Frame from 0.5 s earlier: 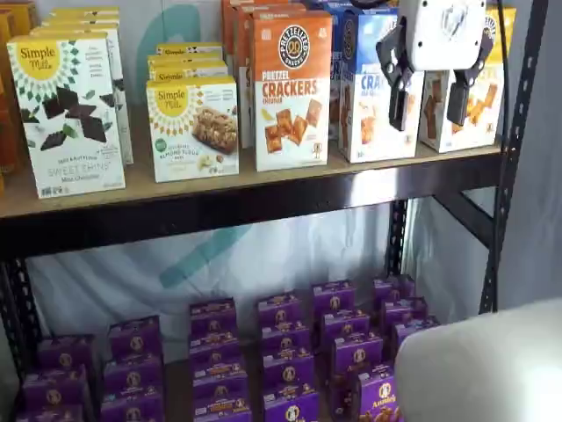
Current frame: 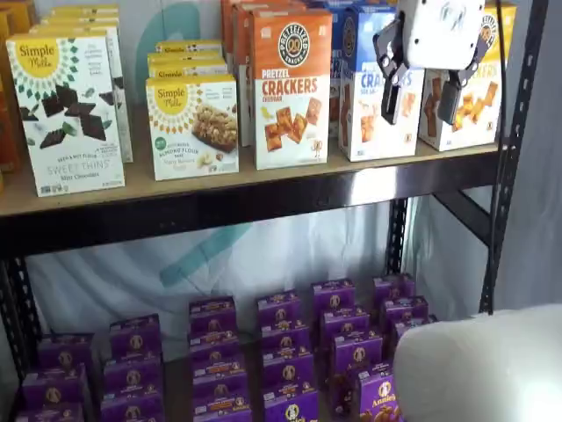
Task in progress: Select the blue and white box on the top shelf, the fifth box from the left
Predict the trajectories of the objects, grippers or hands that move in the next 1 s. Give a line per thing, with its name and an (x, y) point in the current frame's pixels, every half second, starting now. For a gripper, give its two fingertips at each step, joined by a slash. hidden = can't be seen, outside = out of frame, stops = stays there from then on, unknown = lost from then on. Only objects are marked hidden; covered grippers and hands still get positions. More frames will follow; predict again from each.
robot gripper: (391, 121)/(446, 120) (389, 116)/(443, 111) (383, 87)/(433, 77)

